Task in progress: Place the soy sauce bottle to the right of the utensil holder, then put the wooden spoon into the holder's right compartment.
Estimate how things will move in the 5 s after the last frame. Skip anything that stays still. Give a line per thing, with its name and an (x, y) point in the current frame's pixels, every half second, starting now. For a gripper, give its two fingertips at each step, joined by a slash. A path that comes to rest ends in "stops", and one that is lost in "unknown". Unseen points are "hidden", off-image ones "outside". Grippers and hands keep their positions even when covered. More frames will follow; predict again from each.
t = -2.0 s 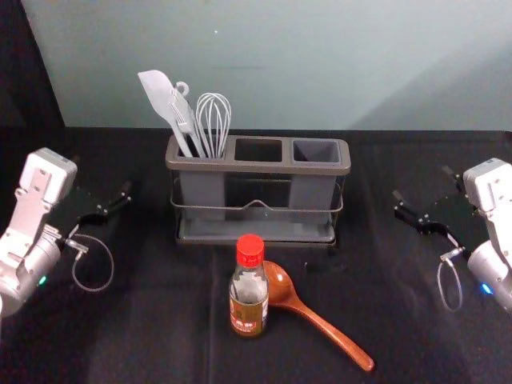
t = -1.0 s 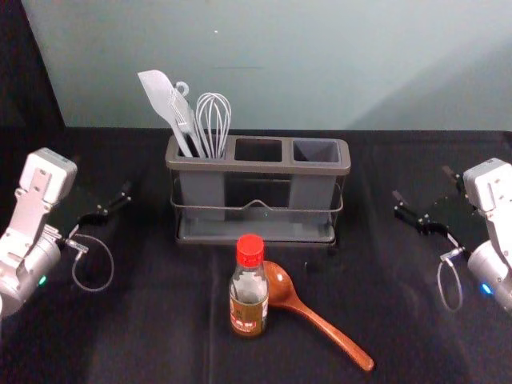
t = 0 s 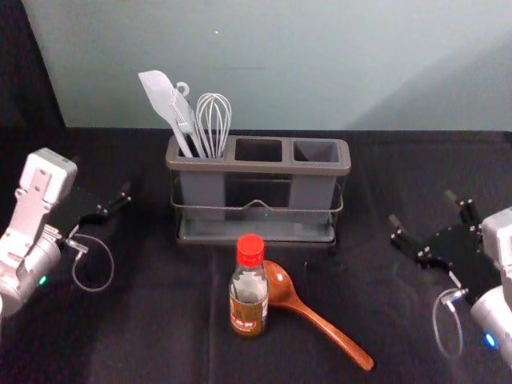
soy sauce bottle with red cap: (249, 290) (249, 290) (249, 290) (249, 290) (249, 290) (249, 290) (252, 287) (283, 266) (366, 231) (396, 191) (382, 180)
robot's right gripper: (396, 221)/(448, 197) (352, 259)/(404, 228) (295, 281)/(344, 242) (259, 282)/(305, 239) (230, 269)/(274, 227) (226, 262)/(262, 229) (235, 254)/(252, 237) (269, 227)/(288, 210) (363, 195)/(383, 183) (397, 140)/(416, 130) (379, 137)/(396, 129)

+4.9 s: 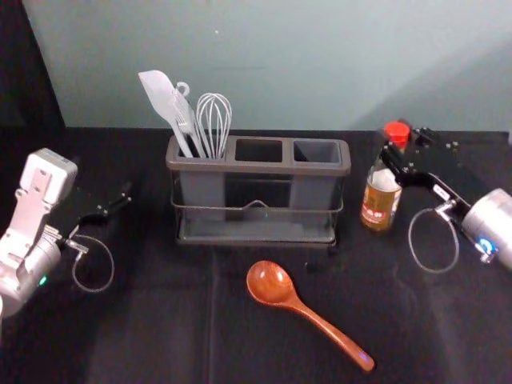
soy sauce bottle with red cap: (385, 179) (373, 184) (370, 188) (366, 193) stops
robot's right gripper: (384, 134)/(401, 126) (372, 142)/(389, 134) (365, 146)/(381, 137) (362, 147)/(388, 134) (361, 130)/(408, 105) (311, 211)/(355, 181) (273, 279)/(313, 245) (274, 277)/(313, 243) (271, 288)/(309, 250) (266, 293)/(300, 256) (256, 300)/(291, 266)

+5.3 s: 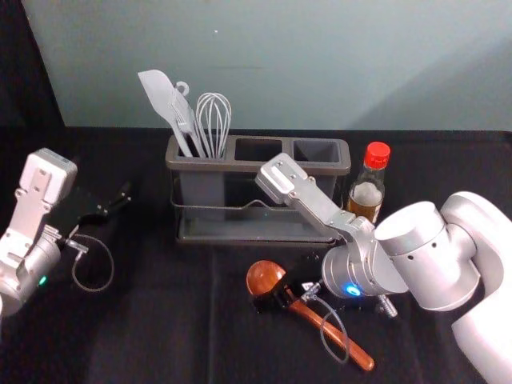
wooden spoon: (304, 310) (304, 310) (304, 311) (308, 297) (326, 251) (356, 177) (373, 139) (368, 132) (358, 123) (337, 89) (321, 59)
robot's right gripper: (257, 302)/(291, 268) (253, 304)/(287, 268) (251, 306)/(285, 271) (254, 299)/(283, 269) (278, 232)/(313, 202) (316, 145)/(362, 117) (338, 111)/(392, 81) (338, 112)/(392, 81) (330, 106)/(383, 75) (292, 63)/(339, 31) (286, 22)/outside

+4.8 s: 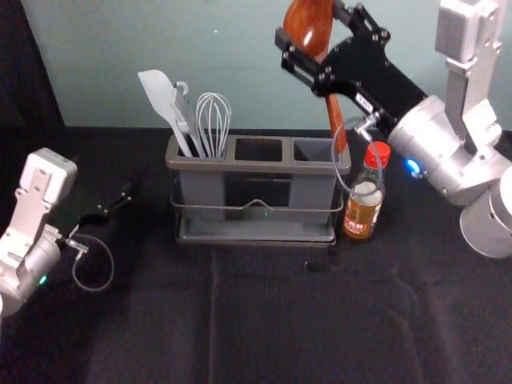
wooden spoon: (320, 59) (323, 59) (324, 85) (322, 127) (316, 139) (311, 150) (306, 159) stops
robot's right gripper: (285, 35)/(332, 4) (298, 19)/outside (298, 56)/(341, 38) (301, 93)/(341, 75) (298, 107)/(336, 89) (297, 102)/(345, 79) (364, 34)/(424, 14) (443, 54)/(503, 43) (416, 130)/(467, 115) (388, 165)/(433, 147) (394, 166)/(440, 148)

